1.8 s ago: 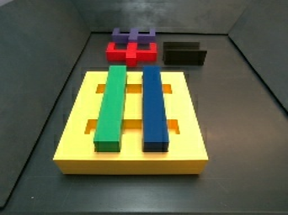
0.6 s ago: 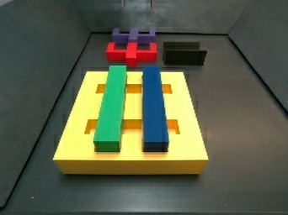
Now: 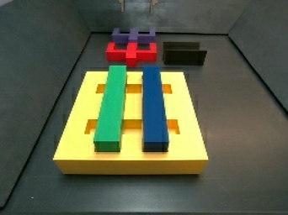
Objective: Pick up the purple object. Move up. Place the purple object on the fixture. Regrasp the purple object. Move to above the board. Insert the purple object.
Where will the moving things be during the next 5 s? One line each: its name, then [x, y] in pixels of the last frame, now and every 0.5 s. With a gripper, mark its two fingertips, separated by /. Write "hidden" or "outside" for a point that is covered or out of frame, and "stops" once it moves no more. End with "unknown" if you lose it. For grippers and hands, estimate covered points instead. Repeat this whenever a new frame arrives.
purple three-pronged block: [134, 37] [134, 37] [134, 37] [134, 37] [134, 37] [134, 37] [134, 37] [135, 36] [136, 36] [137, 30] [139, 23]
robot gripper: [122, 12]/[151, 13] [122, 17]/[150, 18] [123, 25]/[150, 26] [123, 33]/[149, 35] [124, 39]/[149, 41] [123, 41]/[149, 43] [124, 42]/[147, 44] [127, 42]/[144, 43] [130, 42]/[141, 43] [131, 35]/[142, 36] [133, 27]/[145, 28]

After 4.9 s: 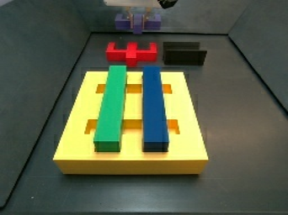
purple three-pronged block: [138, 24] [143, 19] [154, 13] [168, 7] [178, 9] [182, 23] [186, 38] [188, 44] stops
robot gripper: [132, 28]/[144, 29] [137, 24]/[149, 25] outside outside outside outside [183, 40]/[197, 41] [176, 37]/[206, 39] [179, 27]/[213, 28] [182, 17]/[217, 18] [180, 13]/[214, 17]

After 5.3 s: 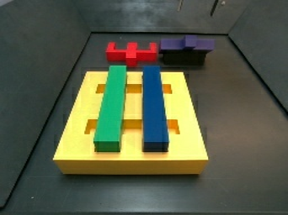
robot gripper: [179, 11]/[212, 16] [175, 5]/[207, 12] [172, 1]/[204, 9] [172, 0]/[203, 7] [173, 5]/[204, 10] [174, 29]/[204, 33] [177, 39]/[203, 42] [180, 41]/[200, 43] [182, 42]/[197, 43] stops

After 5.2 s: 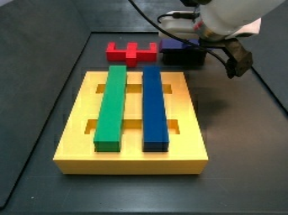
purple three-pronged block: [187, 44] [190, 38] hidden hidden hidden [140, 0] [143, 3] [143, 21] [134, 53] [128, 71] [129, 80]
robot gripper: [183, 43]/[196, 44] [186, 36]/[199, 37] outside outside outside outside outside outside [119, 37]/[152, 37] [112, 58]/[144, 57] [113, 68]/[143, 67]

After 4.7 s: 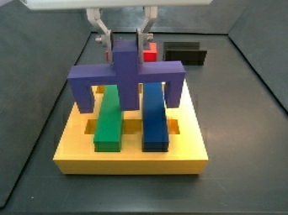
purple three-pronged block: [126, 77] [130, 82] [126, 81] [128, 78] [134, 79] [132, 84] [131, 92] [131, 99] [133, 102] [128, 105] [134, 108]
robot gripper: [111, 64]/[141, 63] [115, 71]/[145, 69] [109, 69]/[140, 68] [111, 67]/[143, 66] [118, 68]/[149, 67] [117, 74]/[146, 73] [117, 82]/[146, 81] [117, 88]/[145, 88] [119, 91]/[147, 92] [114, 93]/[142, 95] [122, 97]/[148, 98]

